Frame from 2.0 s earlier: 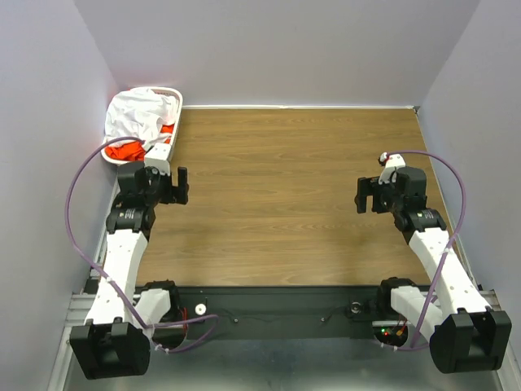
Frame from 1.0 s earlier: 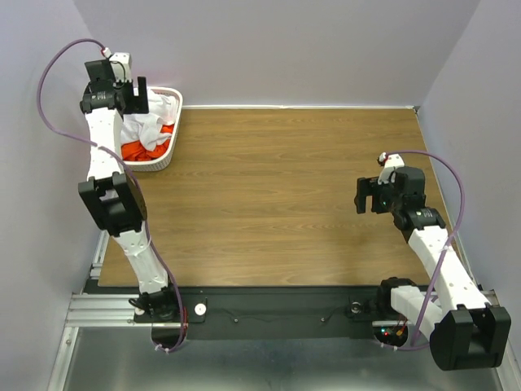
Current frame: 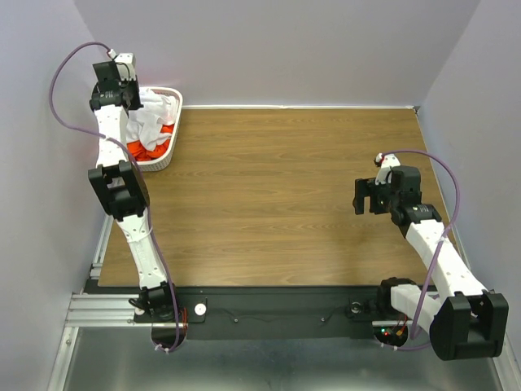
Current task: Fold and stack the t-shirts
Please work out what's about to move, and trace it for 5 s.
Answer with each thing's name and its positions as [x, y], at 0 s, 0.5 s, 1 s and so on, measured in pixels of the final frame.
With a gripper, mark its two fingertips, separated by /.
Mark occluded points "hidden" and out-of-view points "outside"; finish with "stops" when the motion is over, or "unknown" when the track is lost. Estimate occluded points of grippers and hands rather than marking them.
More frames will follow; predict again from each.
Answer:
white t-shirt: [142, 116] [142, 116] [142, 116] [148, 114] [238, 115] [297, 209] [297, 209] [297, 209] [296, 206] [294, 201] [293, 190]
robot's left gripper: [137, 103]/[137, 103] [129, 107]/[137, 106] [138, 117]/[138, 117] [140, 85]/[140, 85] [222, 49]/[222, 49] [188, 131]/[204, 135] [277, 200]/[281, 219] [313, 226]/[314, 243] [326, 233]/[327, 248] [321, 239]/[321, 239] [247, 128]/[247, 128]
robot's right gripper: [354, 201]/[380, 198] [354, 201]/[380, 198] [354, 202]/[380, 198] [355, 201]/[382, 198] [359, 182]/[386, 178] [352, 186]/[377, 180] [354, 210]/[374, 203] [368, 218]/[382, 216] [370, 219]/[379, 218] [373, 218]/[373, 218] [403, 163]/[403, 163]

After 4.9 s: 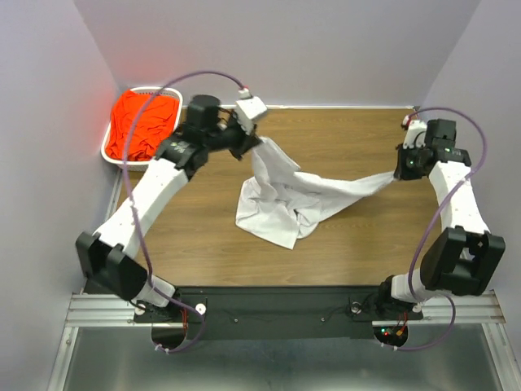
white t-shirt: [293, 196] [293, 163] [293, 150] [314, 99] [314, 74] [291, 151] [295, 193] [296, 198] [296, 197] [302, 184] [302, 184]
robot's left gripper: [263, 143]/[263, 143] [206, 103]/[206, 103] [190, 86]/[190, 86] [212, 28]/[212, 28] [191, 16]/[191, 16] [205, 181]/[205, 181] [193, 218]/[194, 231] [225, 187]/[230, 204] [235, 178]/[241, 185] [218, 147]/[227, 153] [249, 164]/[257, 174]
robot's right gripper: [395, 176]/[395, 176] [431, 118]/[431, 118] [439, 107]/[439, 107] [441, 51]/[441, 51] [453, 33]/[453, 33] [387, 169]/[387, 169] [389, 217]/[399, 203] [379, 195]/[386, 191] [374, 187]/[378, 186] [372, 162]/[382, 160] [390, 175]/[398, 172]

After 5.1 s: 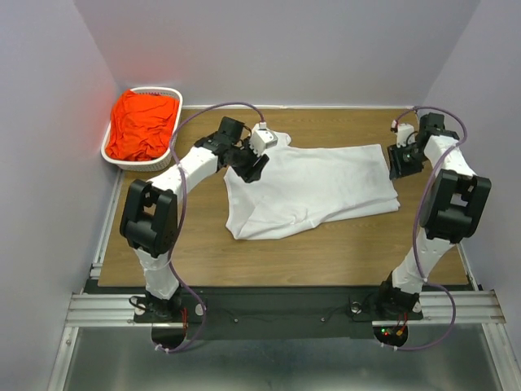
white t-shirt: [302, 184] [302, 184] [302, 184] [302, 184] [302, 184] [302, 184] [305, 190] [308, 208] [308, 208] [302, 209] [295, 212]
robot's left gripper: [251, 167]/[259, 178] [256, 178]/[264, 189] [257, 179]/[264, 189] [259, 191]/[266, 200] [264, 195]/[266, 199] [268, 193]/[268, 193] [260, 221]/[260, 221] [243, 257]/[237, 278] [244, 187]/[248, 196] [235, 190]/[239, 194] [229, 146]/[239, 155]
robot's right gripper: [391, 178]/[399, 176] [393, 195]/[400, 195] [395, 197]/[395, 197] [398, 192]/[398, 192] [398, 193]/[398, 193] [399, 193]/[399, 193] [412, 217]/[412, 217] [410, 261]/[427, 249] [398, 208]/[407, 206] [378, 211]/[384, 210] [381, 177]/[391, 175]

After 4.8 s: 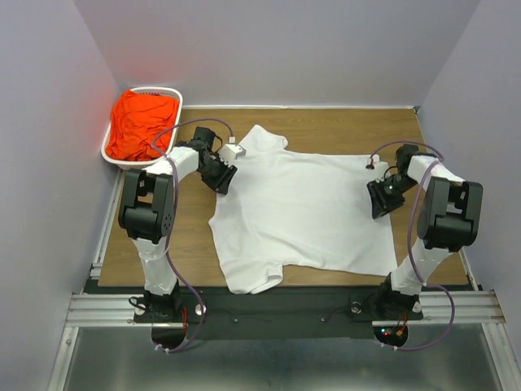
robot's left gripper: [222, 187]/[228, 193] [242, 106]/[253, 114] [246, 125]/[258, 130] [250, 127]/[262, 129] [255, 130]/[260, 130] [259, 132]/[259, 132] [258, 128]/[258, 128] [251, 111]/[251, 111] [245, 131]/[245, 131] [244, 173]/[244, 173] [233, 189]/[238, 197]
robot's right gripper: [373, 217]/[381, 215] [384, 149]/[394, 148] [377, 154]/[386, 156] [375, 152]/[384, 155] [374, 152]/[384, 154] [369, 153]/[376, 155] [373, 151]/[373, 151] [374, 143]/[374, 143] [376, 148]/[376, 148] [375, 171]/[375, 171] [374, 180]/[377, 179]

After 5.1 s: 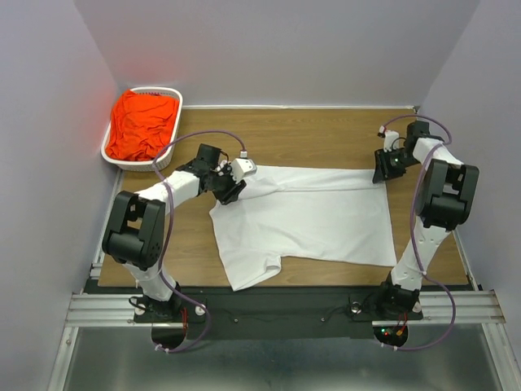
robot's left gripper: [232, 190]/[237, 199] [250, 161]/[256, 174] [267, 175]/[272, 185] [269, 191]/[269, 191] [264, 204]/[265, 211] [251, 170]/[255, 178] [242, 196]/[243, 199] [239, 194]/[242, 201] [270, 200]/[273, 207] [235, 169]/[245, 179] [228, 170]/[239, 171]
robot's right gripper: [374, 182]/[380, 180] [376, 177]/[382, 176] [376, 184]/[378, 184] [379, 190]/[380, 190] [382, 199]/[387, 197] [380, 179]/[384, 178] [371, 182]/[374, 181] [367, 184]/[370, 183] [365, 185]/[368, 185] [366, 176]/[369, 176] [364, 171]/[367, 171]

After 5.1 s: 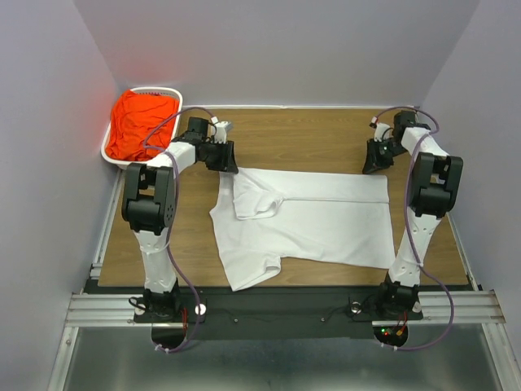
white t-shirt: [296, 222] [292, 219] [290, 218] [289, 215] [290, 208] [298, 191] [298, 191] [298, 191] [298, 191] [298, 194] [296, 199]
robot's left gripper: [229, 170]/[238, 171] [221, 169]/[221, 169] [218, 168]/[224, 168] [216, 156]/[225, 159] [230, 181]/[237, 183] [224, 165]/[235, 171] [228, 220]/[232, 235] [232, 231]/[234, 247] [231, 220]/[233, 236] [233, 229]/[233, 229] [228, 231]/[228, 231]
robot's right gripper: [363, 172]/[366, 172] [364, 172]/[367, 172] [363, 163]/[366, 163] [368, 165]/[372, 165] [362, 178]/[365, 177] [363, 168]/[375, 165] [376, 222]/[383, 217] [379, 238]/[385, 232] [382, 234]/[386, 231] [385, 231]/[385, 231] [390, 228]/[390, 228]

